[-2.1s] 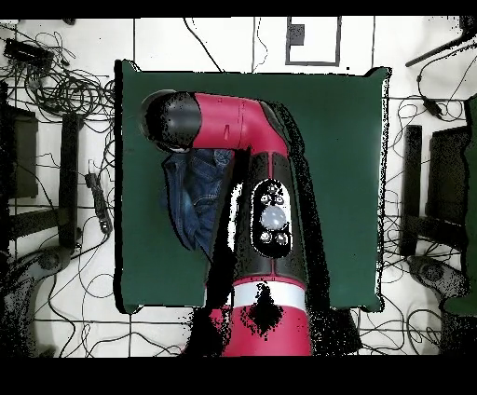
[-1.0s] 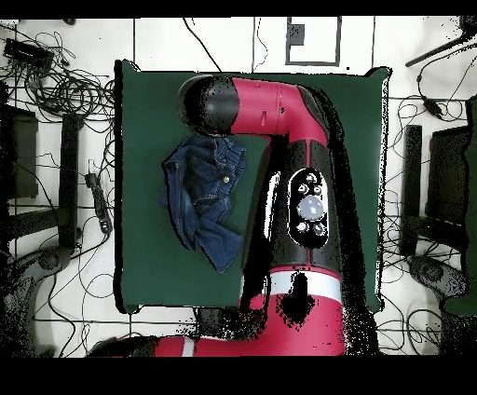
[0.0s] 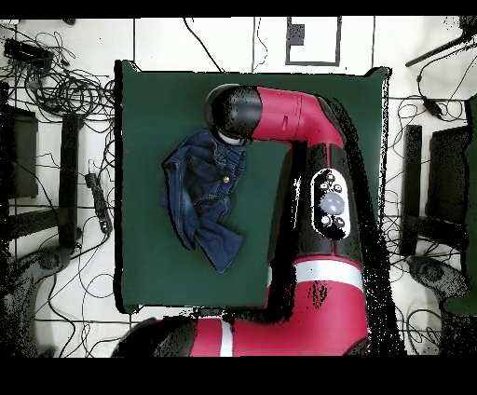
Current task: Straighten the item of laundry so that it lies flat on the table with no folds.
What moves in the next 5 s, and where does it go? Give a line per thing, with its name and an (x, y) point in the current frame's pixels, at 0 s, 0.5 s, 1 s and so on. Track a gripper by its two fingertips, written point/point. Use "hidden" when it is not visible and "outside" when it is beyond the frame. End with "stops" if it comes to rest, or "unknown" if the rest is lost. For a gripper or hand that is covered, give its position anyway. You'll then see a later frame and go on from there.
blue denim jeans: (203, 196) (203, 196) (203, 196) (203, 196) (205, 195) (209, 192) (212, 190) (221, 179) (231, 168) (232, 165) (234, 165)
gripper: (238, 118)/(252, 126) (229, 121)/(243, 129) (220, 140)/(233, 147) (214, 151)/(228, 156) (225, 145)/(239, 149) (236, 144)/(238, 144) (241, 143)/(241, 143) (255, 128)/(255, 128) (272, 113)/(272, 113) stops

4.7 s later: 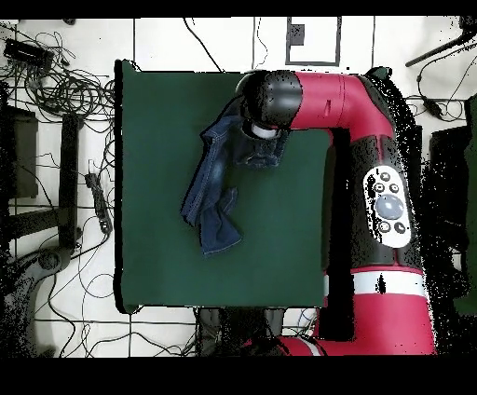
blue denim jeans: (232, 165) (235, 165) (245, 160) (249, 158) (253, 156) (261, 151) (266, 148) (269, 144) stops
gripper: (269, 115)/(269, 115) (272, 115)/(272, 115) (291, 111)/(291, 111) (299, 109)/(299, 109) (302, 108)/(302, 108) (317, 113)/(317, 113) (324, 111)/(324, 111) (324, 107)/(331, 108) (320, 105)/(340, 106) (316, 100)/(335, 101) (291, 97)/(311, 96)

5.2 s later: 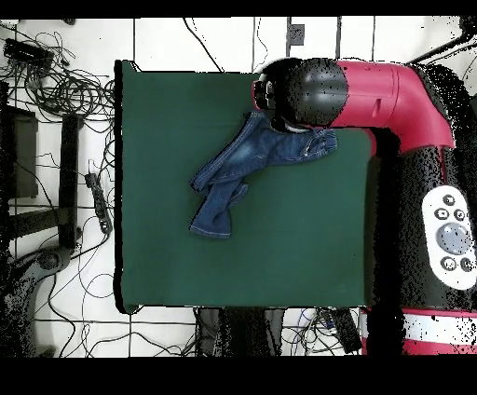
gripper: (280, 96)/(299, 95) (282, 80)/(302, 78) (290, 79)/(310, 77) (287, 85)/(306, 84) (299, 87)/(318, 86) (303, 97)/(322, 96) (283, 102)/(302, 103) (277, 99)/(294, 109) (303, 97)/(314, 113) (314, 113)/(322, 130) (312, 129)/(317, 146)

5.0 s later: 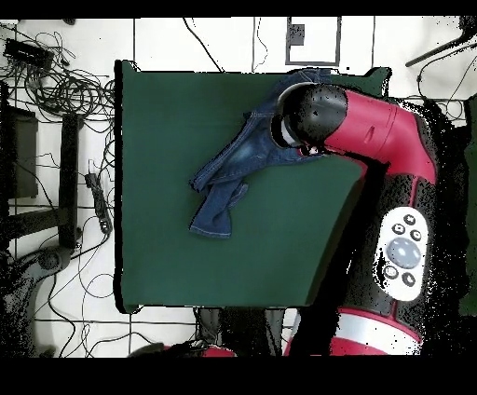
gripper: (312, 129)/(318, 146) (310, 126)/(315, 144) (293, 113)/(298, 132) (283, 118)/(288, 135) (279, 131)/(283, 147) (279, 137)/(284, 152) (287, 129)/(291, 144) (304, 116)/(307, 131) (303, 118)/(307, 133) (299, 132)/(303, 147) (300, 136)/(303, 150)

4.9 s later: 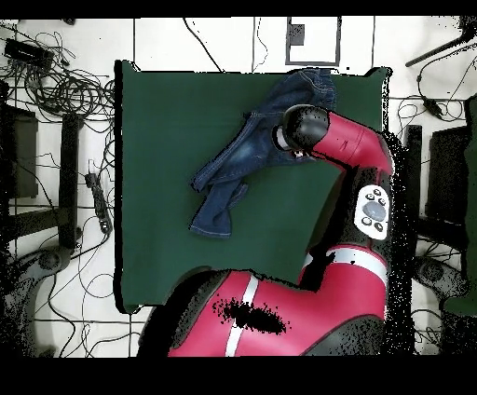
gripper: (299, 137)/(302, 151) (308, 126)/(311, 140) (313, 128)/(316, 142) (308, 132)/(311, 146) (308, 137)/(311, 151) (309, 139)/(310, 147) (309, 142)/(309, 142) (308, 142)/(308, 142) (309, 144)/(309, 144) (310, 151)/(310, 151) (311, 157)/(311, 157)

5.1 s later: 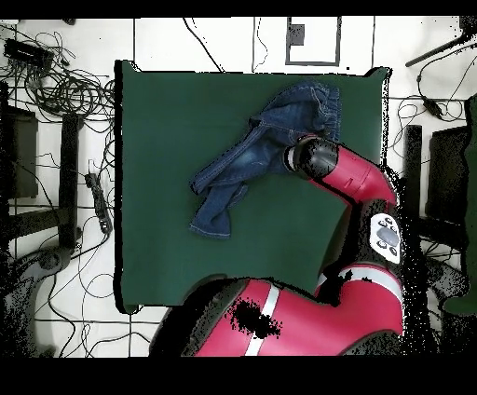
blue denim jeans: (274, 150) (275, 152) (277, 156) (279, 160) (280, 161) (282, 163) (287, 167) (292, 170) (295, 172) stops
gripper: (312, 158)/(312, 158) (315, 163)/(315, 163) (319, 169)/(319, 169) (321, 175)/(321, 175) (321, 179)/(321, 179) (324, 183)/(324, 183) (337, 186)/(337, 186) (353, 189)/(353, 189) (355, 195)/(355, 195) (352, 198)/(352, 198) (353, 198)/(353, 201)

